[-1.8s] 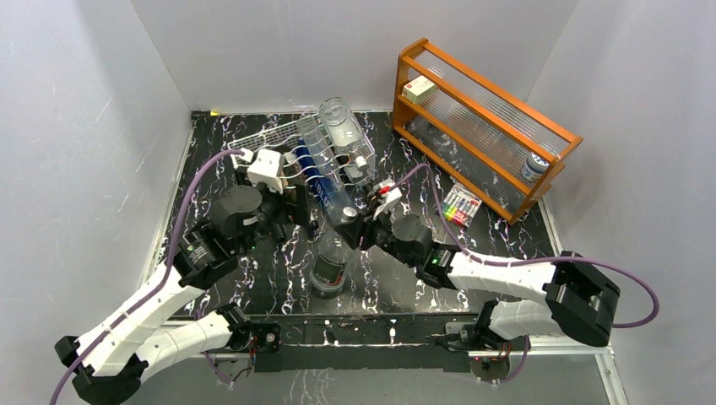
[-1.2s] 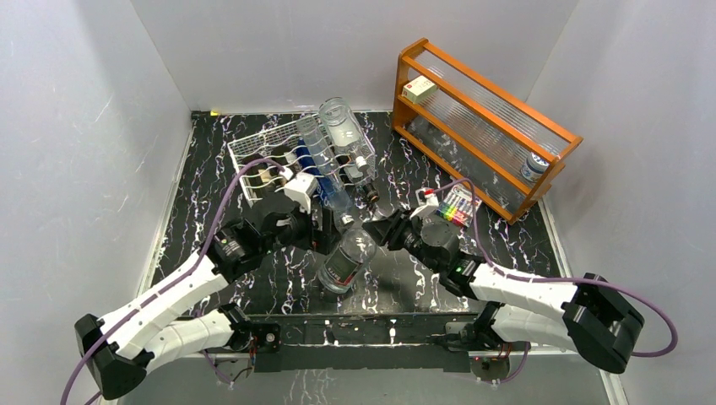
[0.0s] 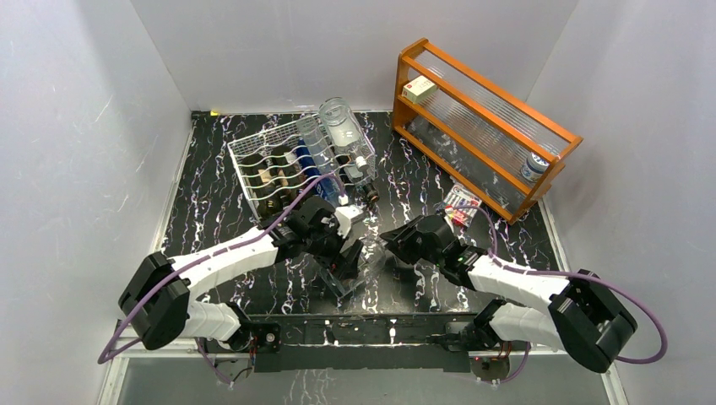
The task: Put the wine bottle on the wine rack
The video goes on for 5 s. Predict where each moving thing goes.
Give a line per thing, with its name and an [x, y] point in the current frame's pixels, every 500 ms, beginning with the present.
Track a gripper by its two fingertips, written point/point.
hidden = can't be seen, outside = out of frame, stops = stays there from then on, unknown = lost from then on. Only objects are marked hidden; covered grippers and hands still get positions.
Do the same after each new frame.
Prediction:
robot's left gripper: [336, 257]/[356, 274] [338, 256]/[356, 273] [338, 256]/[357, 273] [337, 253]/[356, 270] [336, 250]/[355, 268] [334, 247]/[352, 266] [328, 245]/[347, 264] [330, 245]/[344, 264] [330, 243]/[342, 260] [327, 237]/[341, 255] [316, 217]/[336, 242]
robot's right gripper: [382, 236]/[387, 244] [386, 243]/[389, 253] [384, 240]/[391, 260] [391, 220]/[408, 224] [395, 235]/[408, 220] [387, 249]/[393, 231] [388, 252]/[390, 242] [382, 238]/[386, 221] [382, 243]/[384, 227] [381, 260]/[383, 246] [378, 272]/[380, 256]

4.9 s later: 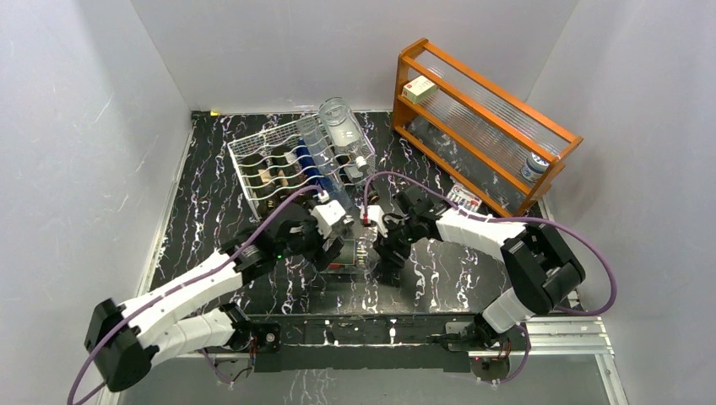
clear glass wine bottle with dark label: [347, 256] [347, 258] [346, 258] [345, 256] [345, 256] [349, 256] [349, 242] [342, 214] [311, 175] [283, 149] [279, 145]
robot's left gripper: [322, 229]/[339, 251] [313, 214]/[335, 239] [312, 211]/[334, 236] [310, 210]/[333, 235] [309, 209]/[332, 233] [305, 203]/[329, 227] [287, 181]/[318, 202] [261, 161]/[299, 178] [238, 159]/[279, 172] [200, 172]/[244, 173] [199, 181]/[243, 181]
robot's right gripper: [380, 268]/[382, 253] [377, 274]/[379, 257] [378, 273]/[379, 262] [375, 273]/[376, 260] [375, 271]/[376, 261] [387, 275]/[389, 264] [385, 269]/[388, 257] [365, 238]/[371, 228] [317, 201]/[326, 195] [291, 184]/[302, 179] [292, 182]/[303, 178]

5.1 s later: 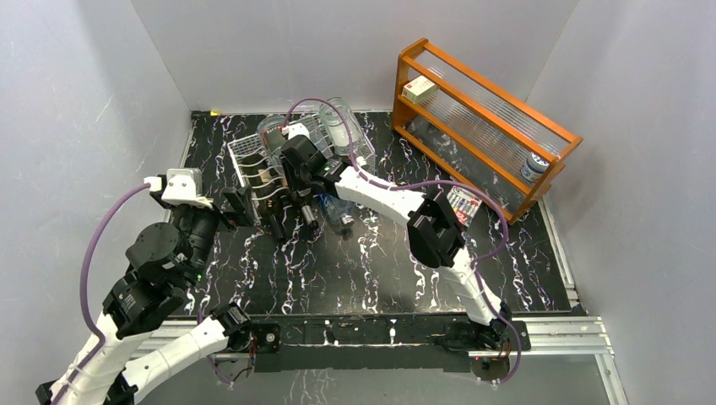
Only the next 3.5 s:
robot's left gripper: [205, 181]/[249, 182] [211, 180]/[255, 182] [215, 180]/[259, 183] [234, 183]/[275, 184] [246, 187]/[285, 192] [237, 188]/[278, 191] [230, 187]/[272, 190] [217, 184]/[260, 187]
robot's right gripper: [291, 180]/[303, 177] [292, 180]/[304, 176] [292, 183]/[306, 179] [293, 177]/[308, 173] [292, 180]/[303, 177] [283, 173]/[306, 170] [292, 155]/[321, 151] [375, 172]/[409, 168]

